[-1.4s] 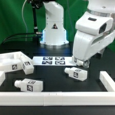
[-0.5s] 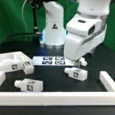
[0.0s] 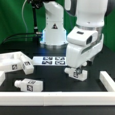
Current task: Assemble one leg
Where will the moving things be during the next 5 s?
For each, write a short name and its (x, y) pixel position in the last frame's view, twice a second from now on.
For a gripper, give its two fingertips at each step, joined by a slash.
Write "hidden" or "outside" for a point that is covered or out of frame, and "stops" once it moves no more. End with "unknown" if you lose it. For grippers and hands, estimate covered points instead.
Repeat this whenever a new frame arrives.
white table leg with tags: (77, 74) (75, 72) (72, 70) (70, 68) (67, 65) (65, 63) stops
gripper: (80, 74)/(89, 67) (77, 79)/(85, 73) (79, 78)/(83, 74) (71, 70)/(75, 68) (66, 67)/(70, 65) (65, 67)/(71, 64) (53, 57)/(64, 53) (49, 51)/(61, 48) (32, 50)/(45, 46) (29, 50)/(43, 46) (21, 58)/(35, 54)

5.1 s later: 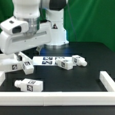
white table leg with tags: (27, 65) (27, 65) (28, 65) (41, 60) (44, 63) (45, 64) stops
gripper: (21, 61)/(35, 56) (19, 67)/(33, 62) (24, 66)/(30, 64) (38, 59)/(44, 57) (41, 64)/(46, 62) (40, 65)/(46, 63) (28, 55)/(41, 51) (14, 52)/(27, 47) (4, 53)/(18, 49) outside/(3, 51) outside

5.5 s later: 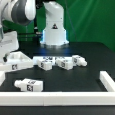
white table leg with tags: (45, 64) (45, 64) (46, 64) (47, 63) (47, 63) hidden hidden hidden hidden (47, 63) hidden
white square tabletop: (14, 62) (17, 61) (17, 59) (18, 52) (29, 55) (31, 58) (54, 69) (63, 73) (73, 77) (80, 80) (82, 81)
gripper: outside/(3, 62) outside outside outside (5, 55)/(7, 55) (6, 58)/(8, 58) (28, 67)/(30, 67) (37, 75)/(39, 75) (48, 74)/(50, 74) (53, 78)/(55, 78) (56, 85)/(57, 85)

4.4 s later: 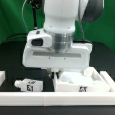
white square tabletop: (80, 80) (82, 81) (83, 82) stops
gripper: (53, 77)/(55, 77) (55, 85)/(57, 85) (53, 85)/(60, 86) (53, 72)/(72, 73) (56, 65)/(75, 65) (67, 57)/(84, 58) (66, 60)/(81, 57) (64, 59)/(78, 56) (59, 61)/(72, 58) (60, 62)/(73, 59) (61, 64)/(74, 61)

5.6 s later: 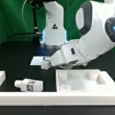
white table leg with tags: (65, 63) (63, 56) (71, 55) (79, 53) (87, 51) (88, 55) (96, 57) (102, 68) (104, 69) (105, 69) (105, 71)
gripper: (62, 65)/(72, 63) (63, 56)/(70, 55) (65, 53)/(72, 52) (82, 46)/(91, 45) (83, 47)/(92, 46) (86, 45)/(97, 45) (91, 50)/(101, 50) (99, 64)/(109, 64) (102, 67)/(111, 67) (101, 65)/(110, 65) (102, 65)/(111, 64)

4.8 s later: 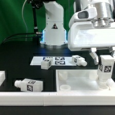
white table leg with tags: (106, 70) (105, 73) (105, 76) (104, 76) (103, 76) (103, 76) (103, 76) (104, 76) (104, 76) stops
gripper: (101, 64)/(110, 63) (100, 66)/(110, 65) (100, 70)/(110, 70) (100, 71)/(109, 70) (94, 71)/(114, 70) (95, 70)/outside (93, 72)/outside (98, 72)/(113, 71) (99, 72)/(110, 73) (101, 72)/(108, 74) (98, 71)/(113, 74)

